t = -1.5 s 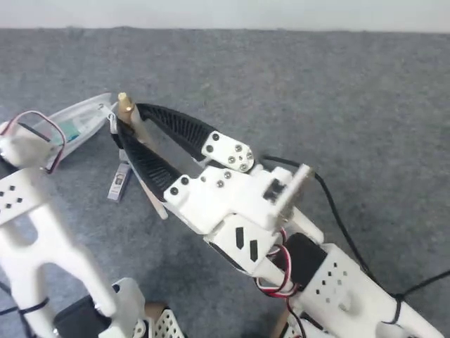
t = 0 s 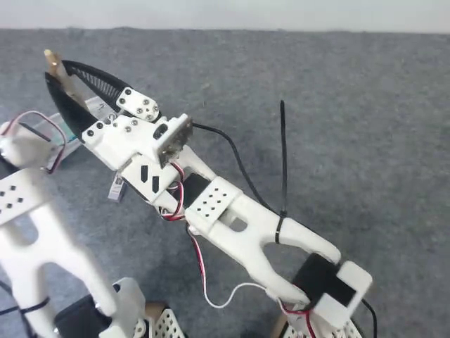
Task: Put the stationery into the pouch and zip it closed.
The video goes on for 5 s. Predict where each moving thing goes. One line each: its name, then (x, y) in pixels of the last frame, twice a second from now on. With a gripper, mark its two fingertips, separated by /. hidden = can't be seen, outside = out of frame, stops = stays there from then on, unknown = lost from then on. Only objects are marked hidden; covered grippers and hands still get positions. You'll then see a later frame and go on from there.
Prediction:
translucent white zipper pouch: (70, 131) (70, 131) (70, 131) (70, 131) (70, 131) (57, 135) (36, 140) (14, 146) stops
tan pen: (67, 82) hidden hidden hidden hidden hidden hidden hidden (13, 149) stops
right gripper: (46, 73)/(63, 61) (46, 82)/(64, 65) (47, 91)/(66, 69) (53, 91)/(72, 70) (59, 91)/(77, 71) (82, 109)/(96, 89) (116, 139)/(124, 119) (150, 169)/(151, 149) (150, 177)/(160, 159) (147, 181)/(162, 166) (142, 187)/(158, 174)

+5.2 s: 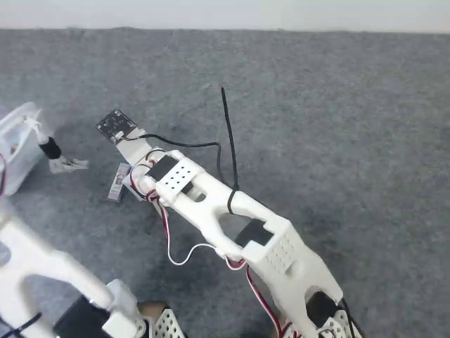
translucent white zipper pouch: (13, 149) (13, 149) (13, 149) (13, 149) (13, 149) (13, 149) (13, 149) (26, 140) (42, 133) (52, 134) (75, 128)
tan pen: (13, 149) (13, 149) (13, 149) (13, 149) (13, 149) (13, 149) (13, 149) (30, 142) (46, 134) (60, 129) (82, 126)
blue and pink pen: (145, 182) (152, 186) (159, 190) (165, 195) (172, 200) (174, 200) hidden hidden hidden hidden (206, 159)
left gripper: outside outside outside outside outside outside outside (4, 155)/(9, 159) (14, 150)/(19, 155) (20, 148)/(25, 153) (43, 138)/(47, 143)
right gripper: (139, 190)/(156, 177) (144, 187)/(156, 177) (148, 185)/(156, 178) (152, 188)/(160, 182) (157, 192)/(164, 186) (159, 192)/(166, 185) (159, 192)/(167, 186) (158, 184)/(166, 177) (160, 168)/(167, 161) (160, 159)/(168, 153) (184, 142)/(193, 134)

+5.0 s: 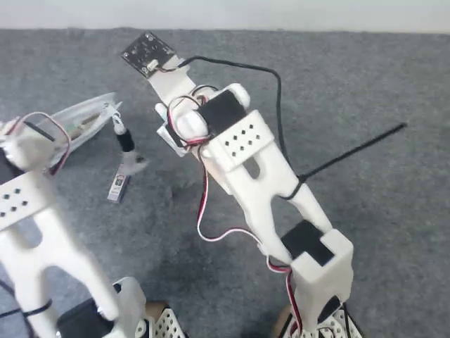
translucent white zipper pouch: (75, 128) (75, 128) (75, 128) (75, 127) (75, 127) (75, 127) (75, 127) (83, 126) (98, 124) (104, 123) (104, 124)
tan pen: (82, 126) (82, 126) (82, 126) (82, 126) (82, 126) (82, 126) (82, 126) (90, 125) (105, 122) (111, 122) (111, 122)
blue and pink pen: (206, 159) (207, 155) (208, 151) (213, 159) (215, 167) (208, 162) (191, 149) (188, 131) (196, 110) (183, 102) (157, 101)
left gripper: (43, 138)/(47, 143) (43, 138)/(47, 143) (43, 138)/(47, 143) (43, 138)/(47, 143) (43, 138)/(47, 143) (43, 138)/(47, 143) (43, 138)/(47, 143) (51, 136)/(55, 141) (65, 132)/(68, 137) (70, 131)/(74, 136) (70, 131)/(74, 137)
right gripper: (184, 142)/(193, 134) (187, 141)/(197, 133) (190, 141)/(202, 132) (195, 150)/(209, 140) (198, 155)/(216, 141) (189, 142)/(207, 131) (178, 127)/(195, 120) (180, 110)/(198, 105) (192, 91)/(211, 87) (180, 83)/(200, 80) (152, 83)/(173, 78)

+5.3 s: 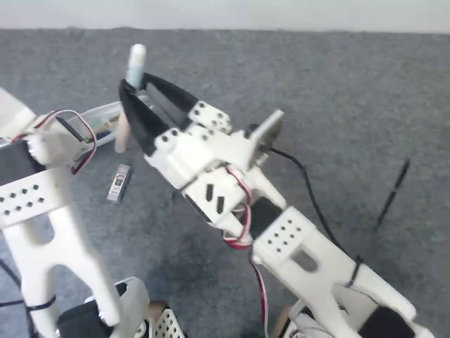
translucent white zipper pouch: (104, 125) (104, 127) (104, 127) (105, 127) (105, 127) (106, 127) (83, 140) (39, 157) (19, 164) (17, 165) (14, 167)
blue and pink pen: (129, 99) (112, 90) (110, 84) hidden hidden hidden hidden hidden hidden hidden hidden
left gripper: (70, 131)/(74, 137) (71, 133)/(75, 139) (71, 133)/(75, 139) (71, 133)/(75, 139) (71, 133)/(75, 139) (72, 133)/(75, 139) (48, 145)/(51, 151) outside outside outside outside
right gripper: (123, 80)/(144, 74) (103, 70)/(122, 65) (100, 63)/(117, 58) (105, 76)/(125, 65) (110, 88)/(132, 72) (115, 100)/(139, 79) (122, 111)/(145, 91) (123, 126)/(145, 107) (121, 143)/(143, 128) (118, 158)/(141, 148) (115, 174)/(139, 168)

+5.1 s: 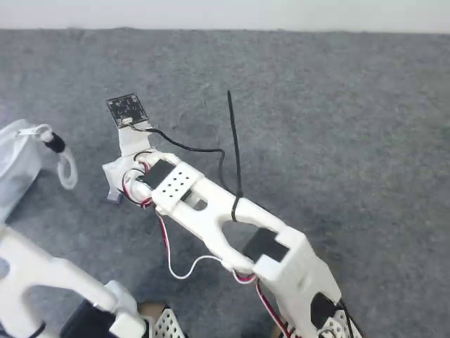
translucent white zipper pouch: (13, 167) (13, 167) (13, 167) (13, 167) (13, 167) (13, 167) (13, 167) (13, 167) (13, 167) (13, 167) (35, 148)
small lavender box: (119, 182) (119, 182) hidden hidden hidden hidden hidden hidden hidden (156, 206) (164, 189)
right gripper: (115, 177)/(139, 172) (113, 181)/(136, 176) (111, 185)/(134, 180) (111, 185)/(131, 180) (117, 188)/(132, 182) (137, 201)/(149, 193) (144, 204)/(155, 196) (143, 202)/(155, 194) (144, 202)/(155, 194) (148, 205)/(159, 197) (155, 188)/(167, 181)

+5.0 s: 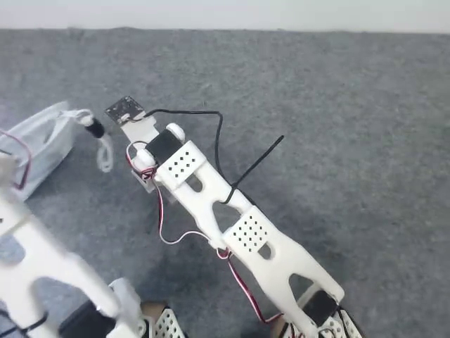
translucent white zipper pouch: (35, 148) (71, 133) (107, 119) (143, 118) (181, 126) (187, 129) (187, 131) (189, 135) stops
tan pen: hidden hidden (124, 110) (148, 115) (188, 123) (197, 127) (198, 130) stops
small lavender box: (164, 189) (182, 170) (200, 152) (228, 129) (262, 104) (278, 85) (286, 83) (276, 80) (248, 101) (224, 123) (230, 136)
left gripper: (4, 163)/(8, 168) (36, 147)/(39, 152) (67, 131)/(71, 137) (101, 126)/(104, 133) (138, 128)/(139, 135) (146, 130)/(147, 137) (146, 131)/(148, 138) stops
right gripper: (155, 188)/(167, 181) (174, 169)/(186, 163) (192, 150)/(205, 145) (220, 127)/(234, 123) (255, 100)/(269, 98) (270, 83)/(285, 81) (278, 79)/(294, 78) (262, 73)/(284, 72) (233, 97)/(257, 92) (210, 120)/(233, 114) (216, 133)/(238, 127)

